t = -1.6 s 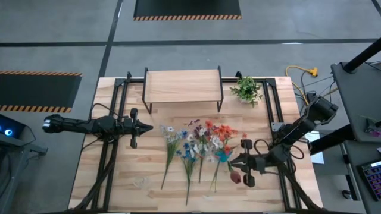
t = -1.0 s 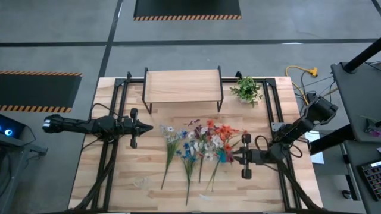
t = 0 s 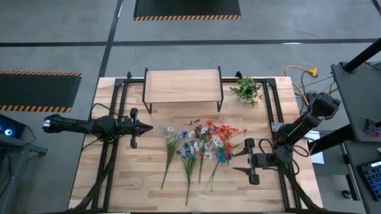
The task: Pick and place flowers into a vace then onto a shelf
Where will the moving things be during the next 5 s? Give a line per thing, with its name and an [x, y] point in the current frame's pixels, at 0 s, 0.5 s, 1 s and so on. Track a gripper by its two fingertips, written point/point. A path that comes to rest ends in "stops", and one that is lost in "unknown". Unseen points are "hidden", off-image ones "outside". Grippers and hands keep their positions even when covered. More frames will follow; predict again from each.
robot's left gripper: [153, 128]/[153, 128] [153, 128]/[153, 128] [153, 128]/[153, 128] [153, 128]/[153, 128] [153, 128]/[153, 128] [153, 128]/[153, 128] [152, 123]/[152, 128] [151, 114]/[151, 121] [160, 118]/[163, 123] [164, 130]/[169, 135] [169, 146]/[175, 150]
robot's right gripper: [232, 167]/[231, 157] [242, 176]/[238, 167] [241, 161]/[240, 156] [239, 141]/[239, 141] [238, 136]/[238, 136] [238, 130]/[238, 130] [238, 128]/[238, 128] stops

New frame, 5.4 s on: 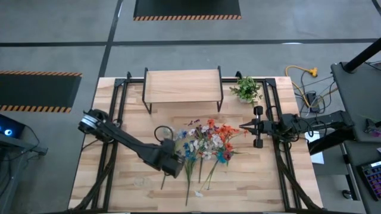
pale blue-white flower bunch: [171, 149] [171, 149] [171, 148] [170, 148] [168, 143] [166, 129] [157, 128] [139, 149] [130, 168] [126, 181] [130, 178]
robot's left gripper: [169, 154]/[176, 157] [168, 157]/[174, 161] [166, 158]/[172, 161] [168, 159]/[169, 159] [166, 152]/[166, 152] [163, 135]/[163, 136] [159, 140]/[159, 140] [145, 154]/[145, 154] [140, 172]/[140, 172] [136, 179]/[136, 180] [138, 177]/[138, 178]

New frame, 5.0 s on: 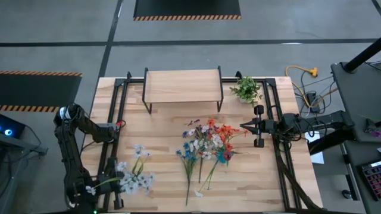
pale blue-white flower bunch: [130, 178] [130, 177] [133, 175] [135, 171] [135, 167] [138, 170] stops
robot's left gripper: [138, 177]/[138, 178] [138, 177]/[138, 178] [140, 176]/[140, 177] [142, 173]/[142, 173] [143, 170]/[143, 171] [141, 170]/[142, 178] [133, 172]/[134, 184] [125, 157]/[128, 169] [136, 127]/[139, 139] [152, 89]/[158, 98] [172, 83]/[177, 90]

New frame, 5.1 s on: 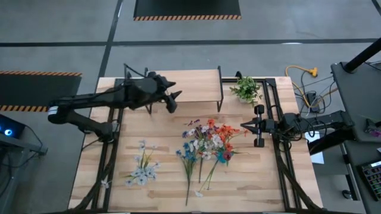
robot's left gripper: [174, 83]/[179, 90] [179, 91]/[184, 97] [182, 101]/[187, 107] [177, 112]/[182, 118] [183, 127]/[188, 133] [186, 140]/[191, 146] [185, 148]/[189, 153] [186, 149]/[189, 155] [187, 150]/[188, 157] stops

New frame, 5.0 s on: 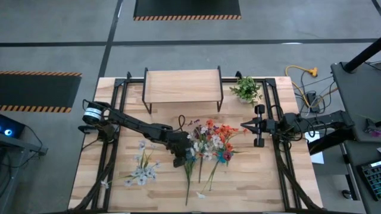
bright blue flower bunch: [188, 165] [187, 164] [181, 157] [174, 145] [169, 137] [164, 128] stops
purple flower bunch: [201, 146] [201, 146] [201, 146] [199, 144] [194, 141] [190, 138] stops
robot's left gripper: [187, 153]/[187, 159] [185, 156]/[185, 156] [177, 149]/[177, 149] [165, 137]/[165, 137] [156, 130]/[156, 130] [155, 123]/[155, 123] [154, 119]/[156, 123] [151, 126]/[155, 131] [150, 137]/[154, 141] [151, 141]/[155, 146] [151, 143]/[152, 145]

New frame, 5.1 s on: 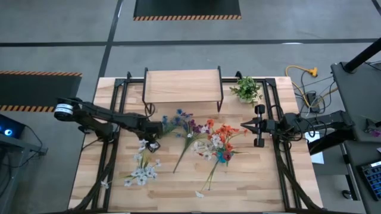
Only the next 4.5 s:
bright blue flower bunch: [166, 128] [168, 115] [174, 101] [178, 102] [163, 114] [136, 128] [105, 124] [94, 124] [101, 126] [118, 131]
purple flower bunch: [189, 137] [188, 136] [187, 132] stops
robot's left gripper: [152, 144]/[152, 144] [151, 133]/[151, 133] [153, 112]/[153, 112] [161, 113]/[161, 113] [155, 128]/[155, 128] [140, 131]/[140, 131] [132, 115]/[132, 115] [127, 127]/[127, 127] [131, 132]/[131, 132] [137, 142]/[137, 142]

